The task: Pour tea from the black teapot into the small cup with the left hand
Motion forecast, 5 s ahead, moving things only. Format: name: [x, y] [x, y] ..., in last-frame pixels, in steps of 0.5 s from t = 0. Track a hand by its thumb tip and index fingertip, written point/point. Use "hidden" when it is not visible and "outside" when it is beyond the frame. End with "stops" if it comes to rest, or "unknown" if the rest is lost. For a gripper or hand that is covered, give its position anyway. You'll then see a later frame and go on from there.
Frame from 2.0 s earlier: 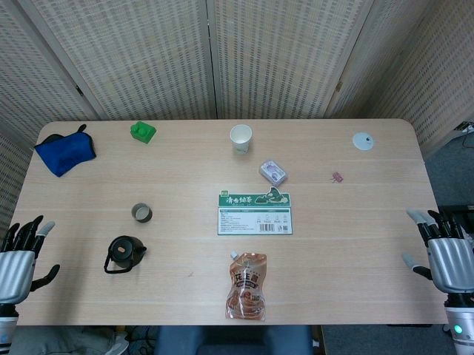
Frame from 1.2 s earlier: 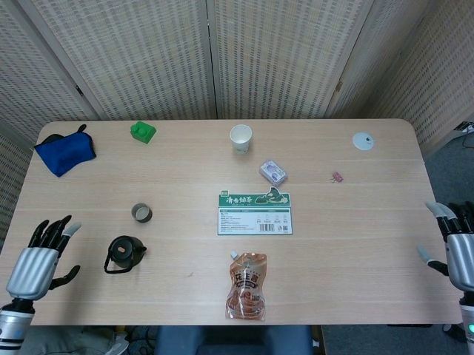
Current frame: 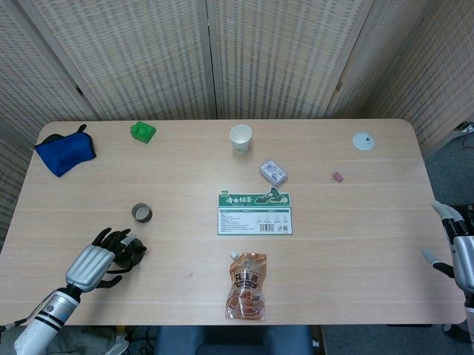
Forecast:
black teapot: [125, 253] [126, 250] [126, 240] stops
left robot hand: [121, 277]/[135, 236] [117, 271]/[127, 229] [112, 259]/[121, 218] [107, 257]/[116, 226] [113, 266]/[119, 246] [115, 265]/[120, 248] [115, 266]/[118, 251] [116, 270]/[117, 255] [117, 273]/[116, 258] [118, 275]/[116, 262] [118, 277]/[116, 265]
right robot hand: [424, 250]/[433, 203] [423, 249]/[433, 203] [423, 248]/[433, 203] [430, 242]/[441, 195] [435, 235]/[447, 187] [435, 236]/[448, 189] [436, 238]/[449, 189] [436, 239]/[449, 190] [438, 240]/[450, 192] stops

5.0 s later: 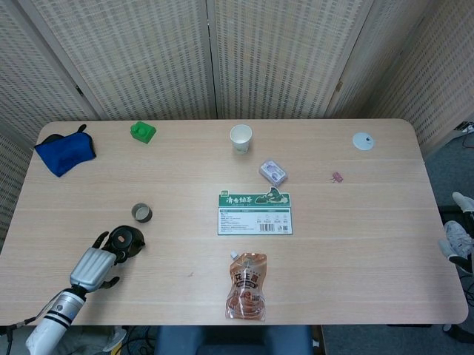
black teapot: [126, 242] [126, 244] [125, 247] [125, 252] [125, 256] [118, 243] [119, 232] [120, 223] [117, 214] [113, 207] [110, 203]
left robot hand: [118, 277]/[116, 265] [118, 279]/[116, 270] [120, 276]/[112, 274] [123, 272]/[111, 270] [125, 262]/[110, 259] [120, 246]/[104, 244] [119, 236]/[104, 234] [120, 225]/[105, 223] [118, 216]/[104, 214] [115, 208]/[104, 208] [115, 204]/[105, 205]
right robot hand: [440, 240]/[453, 193] [441, 240]/[455, 193] [442, 238]/[457, 192] [443, 237]/[459, 191] [445, 238]/[461, 192] [446, 238]/[463, 192] [450, 238]/[466, 190] [452, 237]/[468, 187] [454, 235]/[472, 186] stops

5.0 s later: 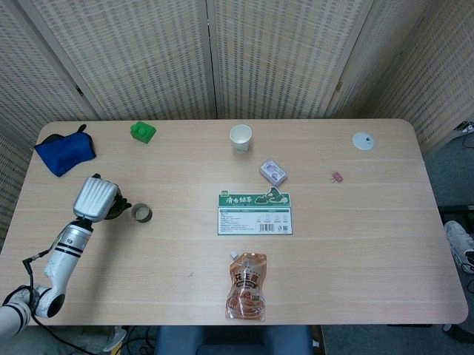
black teapot: [110, 203] [111, 202] [113, 205] [111, 202] [109, 201] [107, 200] [107, 200] [108, 201] [116, 209] [119, 206] [121, 218]
left robot hand: [115, 204]/[104, 205] [117, 205]/[108, 206] [121, 209]/[111, 209] [120, 207]/[110, 207] [117, 205]/[108, 205] [117, 205]/[107, 205] [117, 205]/[107, 205] [118, 206]/[108, 206] [123, 207]/[111, 207] [124, 204]/[110, 202] [117, 211]/[99, 217]

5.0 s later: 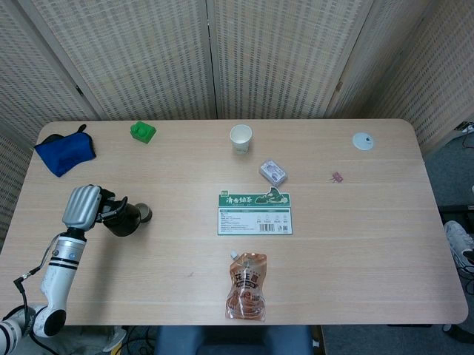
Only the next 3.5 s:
black teapot: [121, 218] [116, 230] [118, 237] [117, 242] stops
left robot hand: [117, 211]/[99, 217] [111, 224]/[94, 226] [114, 234]/[97, 234] [115, 242]/[100, 240] [117, 245]/[107, 235] [115, 244]/[114, 223] [110, 244]/[111, 218] [101, 250]/[98, 225]
right robot hand: [454, 236]/[473, 187] [451, 236]/[468, 187] [452, 237]/[469, 189] [452, 237]/[470, 189] [453, 237]/[470, 190] [451, 238]/[468, 191] [446, 241]/[461, 194] [429, 248]/[438, 206]

